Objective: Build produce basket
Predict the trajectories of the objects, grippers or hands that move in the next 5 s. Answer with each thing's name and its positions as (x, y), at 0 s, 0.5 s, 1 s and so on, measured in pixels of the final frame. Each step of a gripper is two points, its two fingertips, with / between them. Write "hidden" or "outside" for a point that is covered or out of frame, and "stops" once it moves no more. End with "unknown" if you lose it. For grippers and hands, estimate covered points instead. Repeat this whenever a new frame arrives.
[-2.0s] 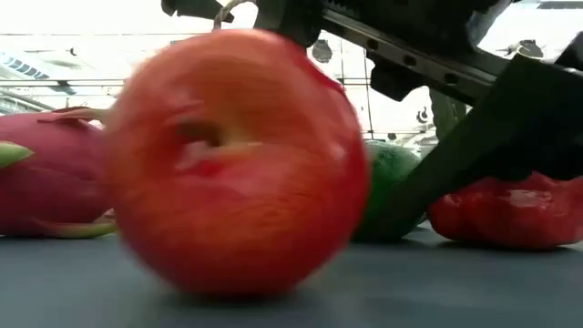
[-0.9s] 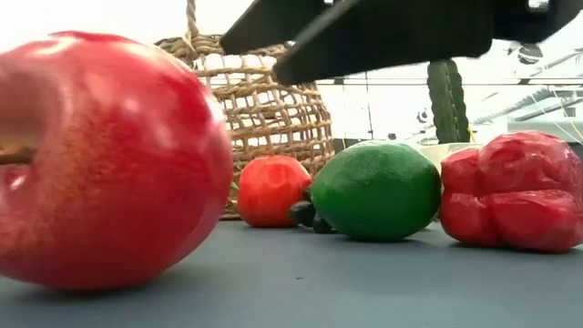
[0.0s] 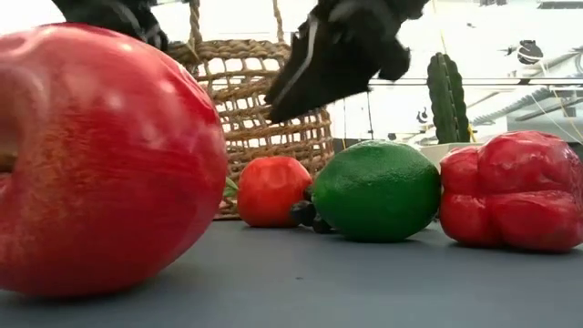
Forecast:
red apple: (74, 160) (75, 160) (77, 160) (77, 160) (77, 160) (77, 160) (74, 160) (71, 159) (122, 161) (146, 160) (161, 159)
robot's left gripper: (188, 117)/(185, 122) (184, 125)/(183, 129) outside outside outside outside outside (191, 39)/outside (257, 97)/(19, 222) (276, 104)/(15, 209) (281, 118)/(54, 202)
robot's right gripper: (273, 117)/(271, 104) (284, 156)/(285, 140) (338, 26)/(329, 49) outside outside outside stops

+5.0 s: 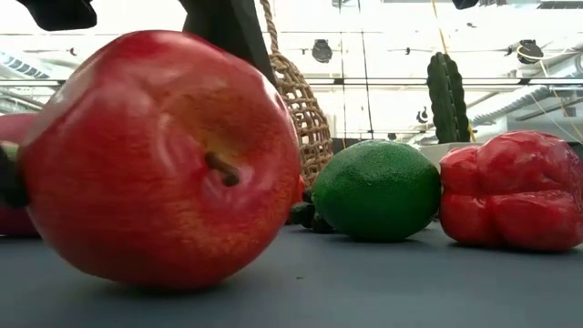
red apple: (161, 159) (179, 161) (186, 160) hidden hidden hidden hidden hidden hidden hidden hidden
robot's left gripper: (281, 118)/(54, 202) (283, 128)/(90, 188) (288, 118)/(90, 175) (286, 78)/(91, 94) outside outside outside outside outside outside outside

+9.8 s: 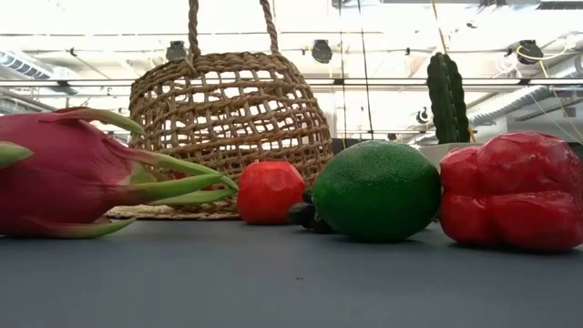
red apple: hidden hidden hidden hidden hidden hidden hidden hidden (227, 0) (223, 8) (227, 52)
robot's left gripper: outside outside outside outside outside outside outside outside outside (217, 10)/outside (224, 62)/(248, 51)

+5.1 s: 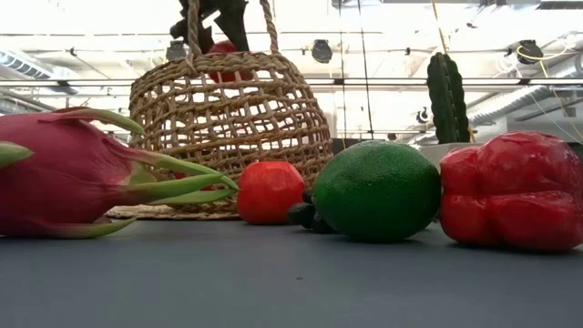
red apple: (229, 63) (229, 80) (229, 97) (230, 114) (234, 133) (238, 147) (236, 163) (232, 177) stops
robot's left gripper: (223, 69)/(247, 59) (220, 96)/(251, 89) (216, 109)/(250, 105) (215, 114)/(251, 109) (221, 134)/(255, 135) (225, 135)/(258, 139) (226, 137)/(259, 140) (224, 96)/(254, 89) (221, 17)/outside outside outside

